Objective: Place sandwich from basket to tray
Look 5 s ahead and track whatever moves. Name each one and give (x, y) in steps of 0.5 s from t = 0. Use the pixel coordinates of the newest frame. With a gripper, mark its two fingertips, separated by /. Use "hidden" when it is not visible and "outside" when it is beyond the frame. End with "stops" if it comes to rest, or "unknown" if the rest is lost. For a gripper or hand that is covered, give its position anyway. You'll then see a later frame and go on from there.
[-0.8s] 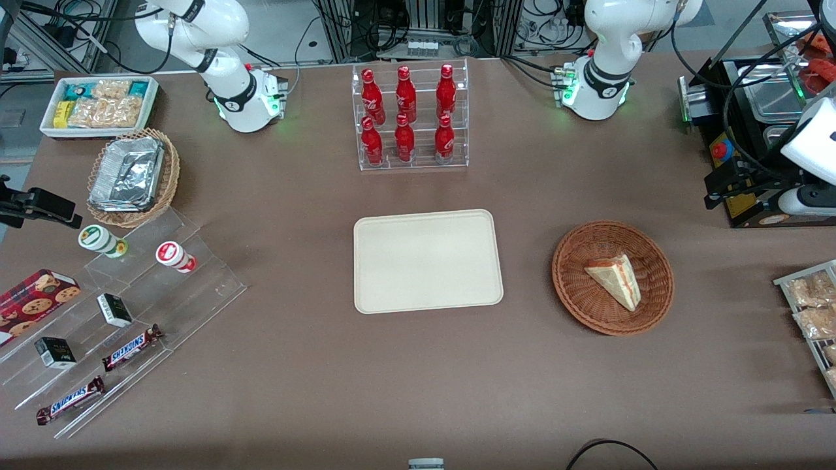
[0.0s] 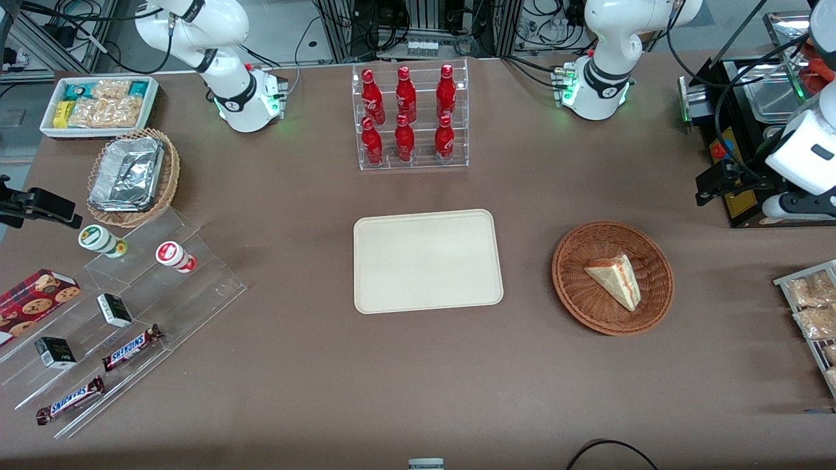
triangular sandwich: (617, 281) (617, 281) (617, 281) (617, 281) (617, 281) (618, 282) (621, 282) (560, 280) (485, 277) (447, 271) (426, 264)
gripper: (700, 201)/(755, 202) (655, 247)/(695, 233) (628, 264)/(657, 245) (612, 271)/(638, 251) (605, 275)/(630, 255) (609, 277)/(619, 268) (621, 270)/(627, 265) (556, 263)/(563, 260) (478, 263)/(485, 262) (429, 252)/(435, 252) (424, 250)/(431, 250)

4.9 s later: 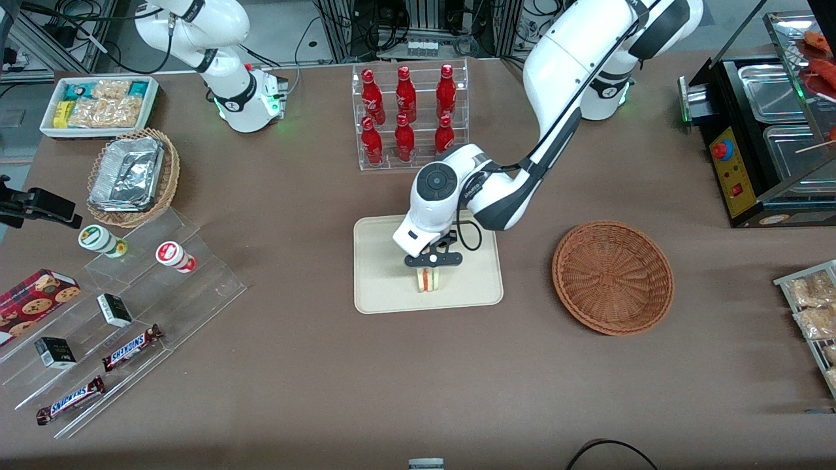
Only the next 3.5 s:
gripper: (424, 250)/(430, 250) (411, 250)/(440, 249) (420, 246)/(460, 241) (515, 233)/(561, 220) (598, 207)/(649, 200) (675, 183)/(731, 184) (693, 182)/(750, 184) (701, 182)/(760, 183)

